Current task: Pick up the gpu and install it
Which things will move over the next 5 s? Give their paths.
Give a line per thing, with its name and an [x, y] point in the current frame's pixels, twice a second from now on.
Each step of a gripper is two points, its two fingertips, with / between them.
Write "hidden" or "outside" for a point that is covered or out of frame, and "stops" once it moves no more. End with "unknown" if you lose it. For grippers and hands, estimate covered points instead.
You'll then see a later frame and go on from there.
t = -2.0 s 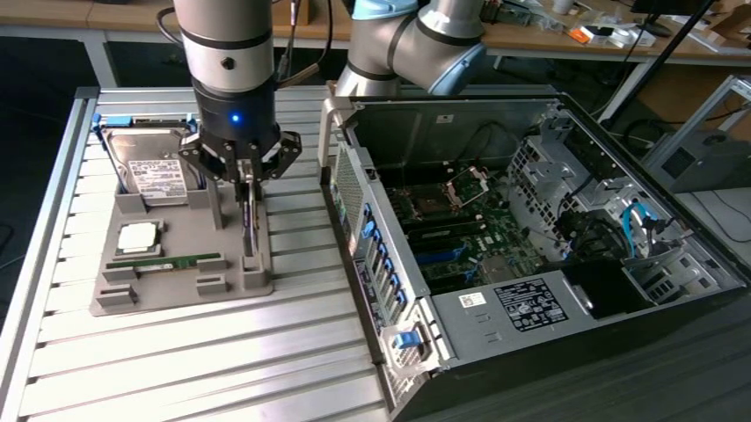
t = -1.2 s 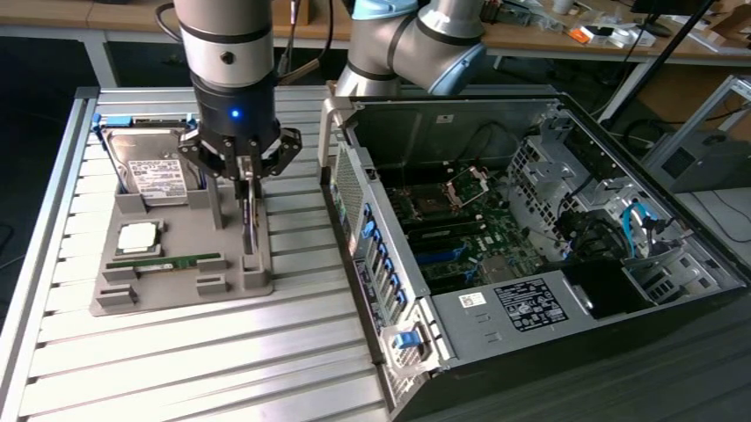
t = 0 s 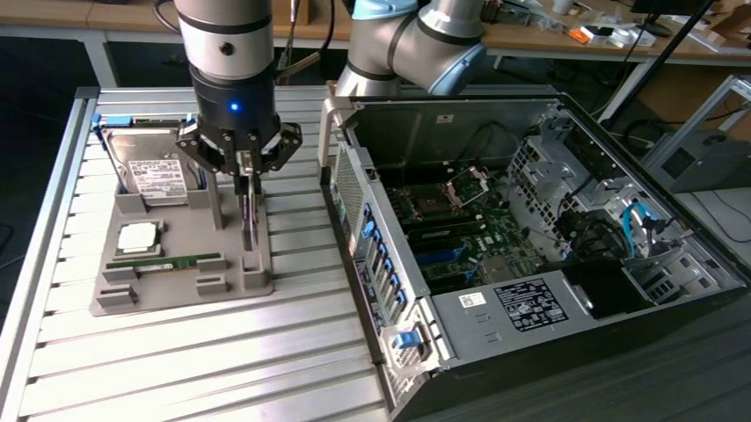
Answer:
graphics card: [248, 206] [248, 204] [248, 201] [248, 199] [248, 197] [248, 196] [248, 194] [247, 192] stops
gripper: [278, 179]/[265, 180] [278, 177]/[265, 178] [278, 175]/[265, 176] [277, 172]/[264, 173] [277, 170]/[264, 171] [277, 168]/[264, 169] [277, 167]/[264, 168] [277, 166]/[264, 167] stops

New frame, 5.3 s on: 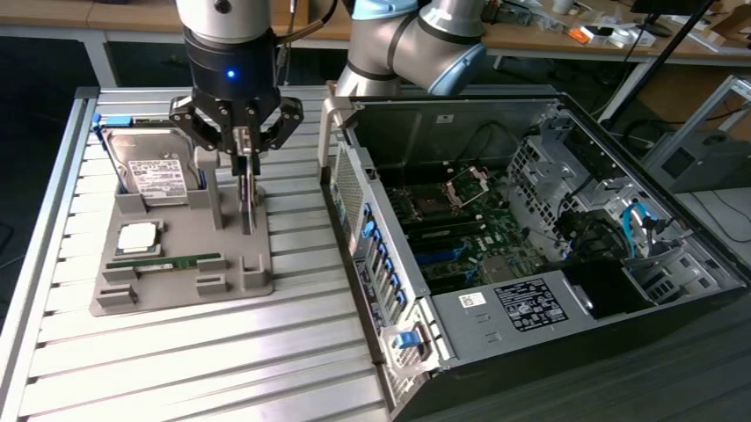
graphics card: [246, 186] [246, 184] [246, 182] [246, 180] [246, 178] [245, 176] [245, 174] [245, 172] [245, 170] stops
gripper: [276, 160]/[263, 161] [276, 158]/[263, 159] [276, 157]/[262, 157] [276, 155]/[262, 156] [276, 153]/[262, 154] [276, 150]/[262, 151] [275, 148]/[262, 149] [275, 146]/[261, 147] stops

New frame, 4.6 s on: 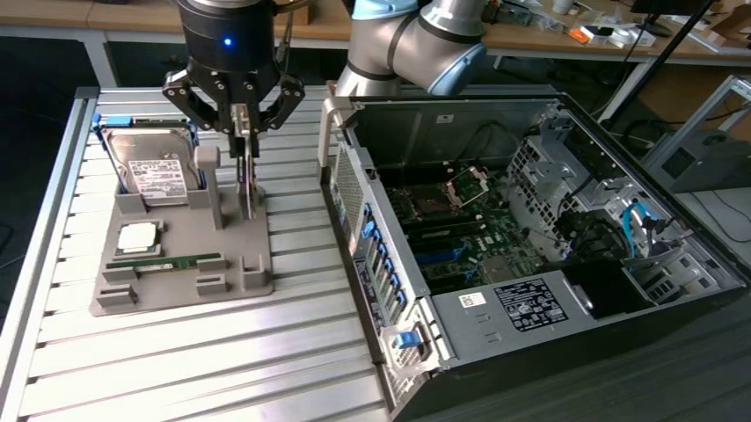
graphics card: [245, 168] [245, 165] [244, 162] [244, 159] [244, 156] [244, 153] [243, 148] [243, 144] [243, 141] [242, 137] [242, 132]
gripper: [275, 142]/[261, 143] [275, 140]/[260, 141] [274, 138]/[260, 138] [274, 135]/[260, 136] [274, 133]/[260, 134] [274, 130]/[259, 130] [273, 125]/[259, 126] [273, 122]/[258, 122] [273, 117]/[258, 118] [272, 114]/[257, 115] [272, 109]/[257, 110]

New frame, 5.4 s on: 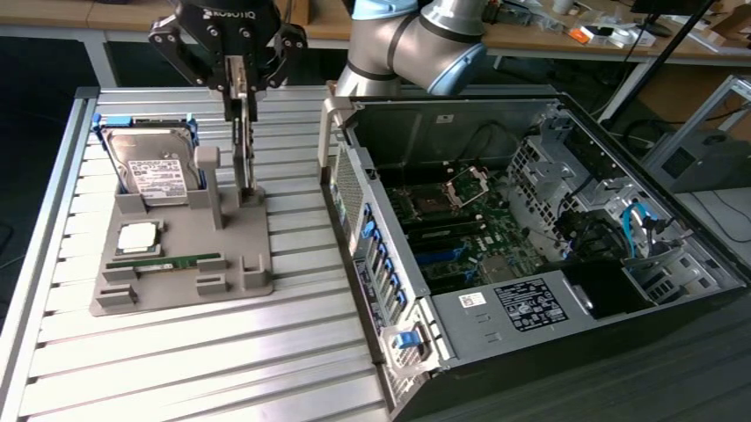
graphics card: [242, 129] [241, 126] [243, 124] [248, 125] [253, 125] [258, 125] [263, 125] [271, 125] [280, 125] [289, 126] [296, 126]
gripper: [272, 106]/[256, 107] [271, 102]/[256, 103] [271, 102]/[256, 102] [272, 102]/[256, 103] [277, 103]/[261, 104] [282, 104]/[267, 104] [291, 104]/[276, 104] [299, 103]/[284, 104] [306, 103]/[291, 104] [313, 103]/[299, 103] [319, 103]/[305, 103]

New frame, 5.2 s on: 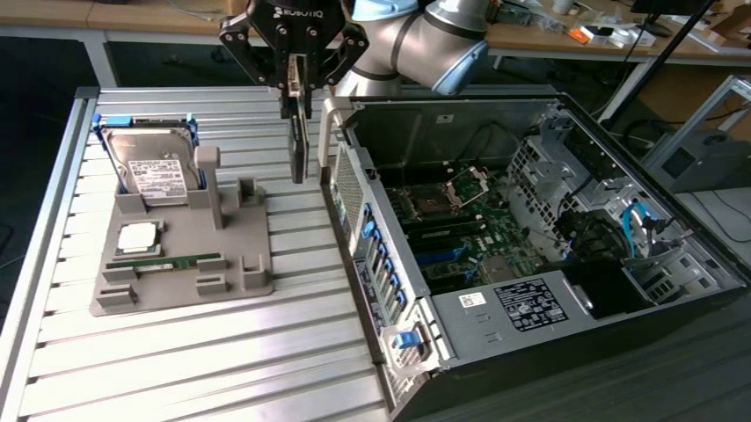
graphics card: [299, 127] [306, 129] [312, 131] [319, 133] [327, 135] [335, 137] [344, 139] [350, 141] [360, 142] [369, 144] [378, 145]
gripper: [321, 103]/[307, 104] [325, 105]/[311, 105] [330, 107]/[316, 107] [337, 108]/[322, 109] [344, 110]/[330, 110] [353, 112]/[339, 112] [360, 113]/[345, 113] [369, 114]/[355, 114] [377, 115]/[363, 115] [384, 115]/[370, 116] [392, 116]/[378, 116]

